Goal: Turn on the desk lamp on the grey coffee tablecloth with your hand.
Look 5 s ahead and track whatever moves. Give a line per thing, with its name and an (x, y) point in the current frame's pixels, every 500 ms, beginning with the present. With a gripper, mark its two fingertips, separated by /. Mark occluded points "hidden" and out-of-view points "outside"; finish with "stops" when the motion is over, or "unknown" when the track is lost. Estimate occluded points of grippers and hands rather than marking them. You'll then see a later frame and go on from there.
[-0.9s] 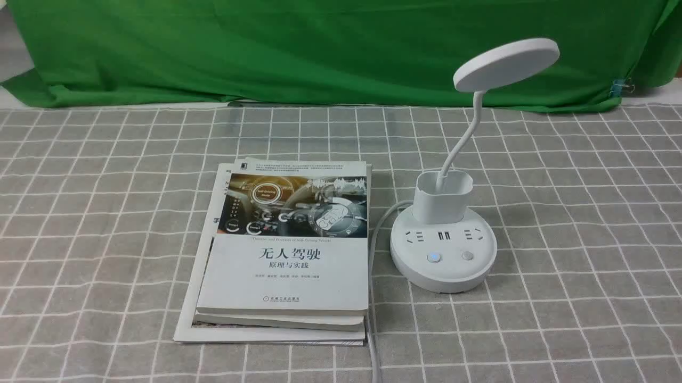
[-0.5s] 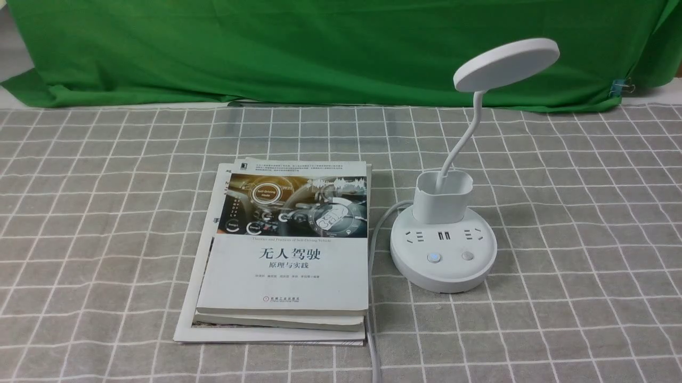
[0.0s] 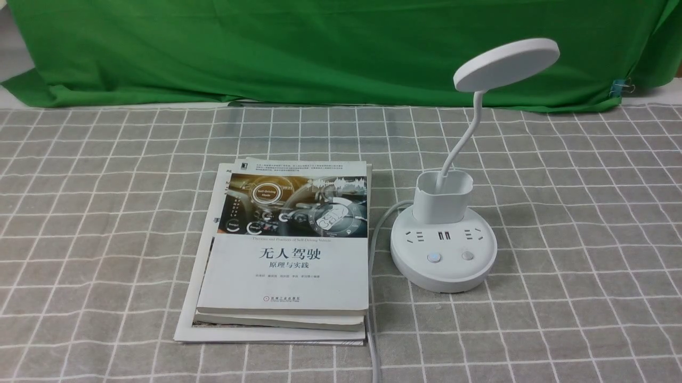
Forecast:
robot's right gripper: outside outside outside (527, 243)/(530, 242) (473, 248)/(475, 247) (467, 245)/(470, 244) (464, 239)/(466, 239) (504, 268)/(507, 267) (600, 304)/(605, 302) outside outside

